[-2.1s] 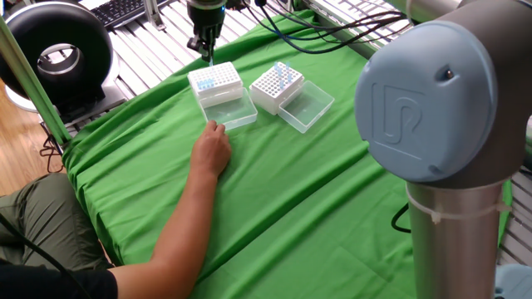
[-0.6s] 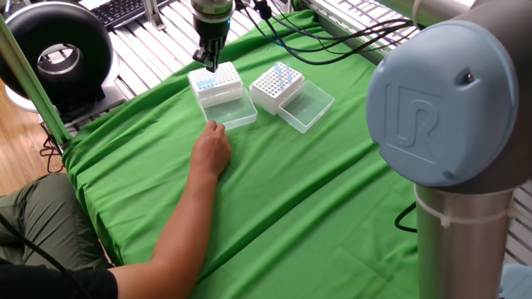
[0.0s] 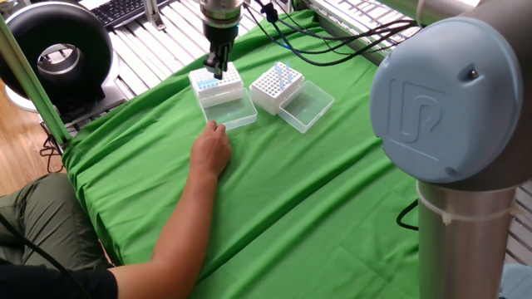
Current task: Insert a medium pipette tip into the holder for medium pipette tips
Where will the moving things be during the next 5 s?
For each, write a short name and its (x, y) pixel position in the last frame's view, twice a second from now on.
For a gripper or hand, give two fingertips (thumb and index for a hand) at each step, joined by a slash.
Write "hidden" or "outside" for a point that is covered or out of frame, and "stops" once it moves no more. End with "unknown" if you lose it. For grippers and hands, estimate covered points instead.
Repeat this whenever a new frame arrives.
white tip holder with clear lid and rows of blue tips: (222, 96) (222, 96) (222, 99) (233, 110) (244, 121) stops
blue pipette tip: (215, 85) (215, 86) (214, 87) (226, 98) (238, 110) stops
blue pipette tip: (280, 86) (280, 86) (280, 86) (280, 86) (280, 86) (280, 86) (280, 86) (280, 86) (280, 86) (279, 81) (276, 73)
human hand: (206, 130)/(212, 121) (206, 130)/(213, 121) (208, 130)/(216, 123) (222, 140)/(232, 135) (236, 151)/(249, 148) stops
gripper: (217, 80)/(223, 71) (240, 80)/(244, 71) (267, 83)/(271, 74) (283, 89)/(286, 80) (285, 92)/(288, 83) (282, 91)/(286, 82) (279, 89)/(282, 82) (278, 87)/(280, 83) (278, 85)/(280, 82) (279, 79)/(281, 76) (277, 68)/(278, 65)

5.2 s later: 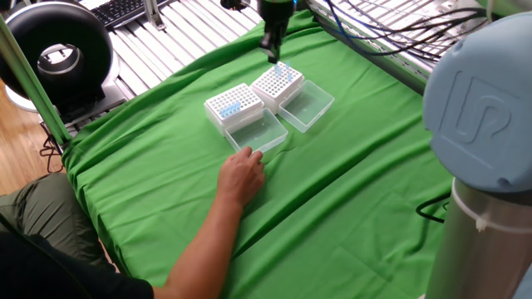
white tip holder with clear lid and rows of blue tips: (244, 120) (244, 119) (243, 119) (243, 119) (242, 119) (241, 119) (241, 118) (240, 118) (238, 118) (233, 118) (233, 118)
blue pipette tip: (238, 108) (237, 108) (236, 107) (236, 107) (236, 107) (235, 107) (235, 107) (234, 106) (232, 106) (227, 105) (227, 105)
blue pipette tip: (275, 70) (264, 75) (249, 82) (240, 88) (239, 93) (238, 96) (238, 99) (238, 103) (236, 104) (230, 104) (230, 104)
gripper: (273, 63)/(274, 61) (253, 64)/(255, 62) (240, 75)/(242, 72) (235, 81)/(237, 79) (235, 85)/(237, 83) (234, 88)/(236, 85) (233, 93)/(238, 86) (235, 96)/(241, 88) (248, 92)/(252, 83) (265, 85)/(268, 77) (282, 82)/(285, 73)

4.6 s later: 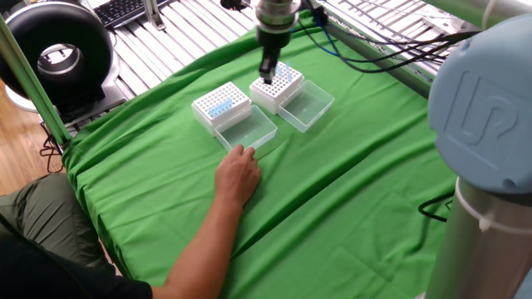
blue pipette tip: (289, 80) (289, 80) (289, 80) (289, 80) (289, 80) (290, 79) (286, 76) (280, 71) (274, 66) (253, 71) (237, 78)
gripper: (265, 85)/(269, 77) (282, 82)/(285, 73) (290, 80)/(292, 72) (289, 81)/(291, 72) (288, 80)/(289, 76) (289, 79)/(290, 76) (289, 74)/(290, 71) (284, 64)/(285, 61) (272, 58)/(273, 55) (250, 62)/(252, 59) (235, 69)/(237, 67)

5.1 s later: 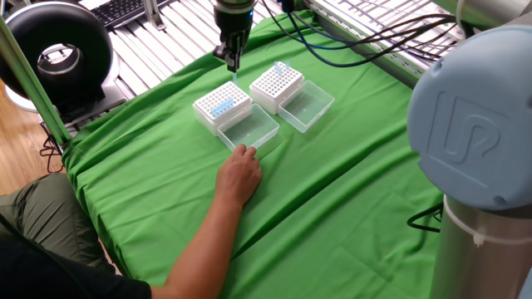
white tip holder with clear lid and rows of blue tips: (234, 117) (234, 117) (232, 116) (232, 116) (232, 116) (229, 117) (222, 118) (217, 120) stops
blue pipette tip: (229, 105) (228, 105) (226, 104) (226, 104) (226, 104) (224, 104) (217, 105) stops
blue pipette tip: (232, 104) (231, 104) (229, 102) (229, 102) (229, 102) (227, 103) (221, 104) stops
blue pipette tip: (235, 79) (232, 84) (230, 90) (231, 93) (232, 97) (230, 100) (224, 102) stops
blue pipette tip: (288, 68) (288, 68) (288, 68) (288, 68) (288, 68) (288, 68) (288, 68) (288, 68) (279, 73) (275, 76) (275, 76)
human hand: (233, 153)/(242, 145) (232, 153)/(241, 145) (231, 153)/(239, 144) (231, 153)/(239, 144) (231, 153)/(239, 144) (226, 153)/(234, 145) (213, 155)/(221, 147) (254, 130)/(270, 118) (274, 119)/(288, 110) stops
gripper: (232, 71)/(234, 69) (227, 76)/(229, 74) (226, 81)/(228, 79) (228, 83)/(229, 81) (229, 85)/(231, 83) (229, 95)/(236, 86) (239, 91)/(244, 82) (260, 78)/(263, 69) (273, 75)/(275, 66) stops

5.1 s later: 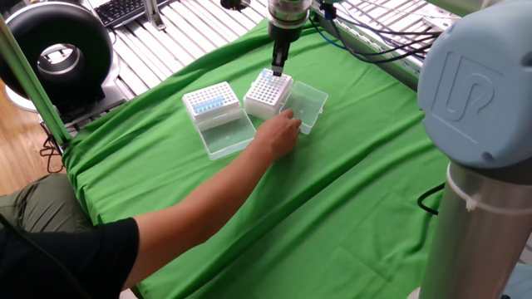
white tip holder with clear lid and rows of blue tips: (218, 120) (218, 120) (218, 120) (217, 118) (215, 117) (215, 114) (219, 109) stops
blue pipette tip: (222, 104) (222, 104) (222, 104) (220, 102) (219, 102) (218, 99) (221, 94) stops
blue pipette tip: (275, 76) (274, 77) (274, 78) (274, 78) (274, 78) (276, 77) (278, 74) (278, 65) (265, 66) (247, 73) (235, 78)
human hand: (277, 118)/(291, 110) (275, 122)/(291, 114) (255, 131)/(276, 123) (203, 148)/(219, 144) (199, 153)/(208, 144) (196, 147)/(206, 139) (207, 145)/(214, 136) (210, 145)/(218, 136) stops
gripper: (275, 77)/(278, 68) (275, 74)/(277, 65) (271, 75)/(273, 67) (270, 76)/(271, 70) (270, 76)/(271, 72) (274, 74)/(275, 71) (276, 68)/(277, 65) (274, 59)/(275, 56) (258, 58)/(260, 55) (241, 66)/(243, 63) (229, 70)/(231, 68)

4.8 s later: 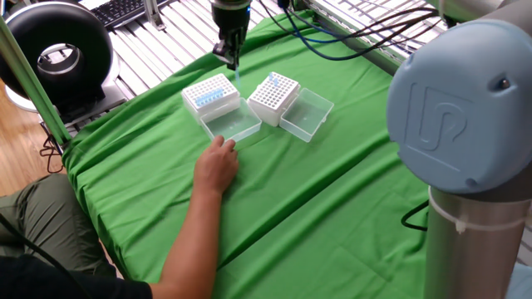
white tip holder with clear lid and rows of blue tips: (220, 109) (220, 110) (220, 110) (219, 109) (219, 109) (219, 111) (220, 115) (225, 123) (236, 135) stops
blue pipette tip: (214, 96) (214, 97) (214, 98) (213, 97) (213, 96) (213, 99) (213, 103) (219, 111) (231, 121) stops
blue pipette tip: (218, 95) (218, 95) (218, 96) (216, 95) (216, 95) (216, 97) (217, 101) (222, 109) (235, 119) stops
blue pipette tip: (221, 93) (221, 94) (222, 95) (220, 93) (219, 93) (220, 95) (220, 99) (226, 106) (237, 116) stops
blue pipette tip: (238, 77) (231, 78) (223, 79) (222, 80) (222, 82) (223, 87) (223, 94) (228, 104) (240, 115) stops
human hand: (210, 145)/(219, 136) (211, 145)/(219, 137) (211, 145)/(219, 138) (209, 145)/(216, 137) (209, 145)/(216, 136) (210, 145)/(219, 138) (211, 147)/(224, 142) (218, 153)/(234, 149) (259, 157)/(278, 151) (283, 145)/(301, 136) (291, 136)/(305, 129)
gripper: (232, 70)/(234, 67) (222, 71)/(224, 68) (215, 71)/(217, 68) (214, 72)/(216, 69) (216, 73)/(218, 71) (216, 76)/(218, 73) (218, 85)/(225, 76) (232, 83)/(237, 74) (260, 77)/(265, 68) (279, 79)/(284, 70) (284, 85)/(288, 76)

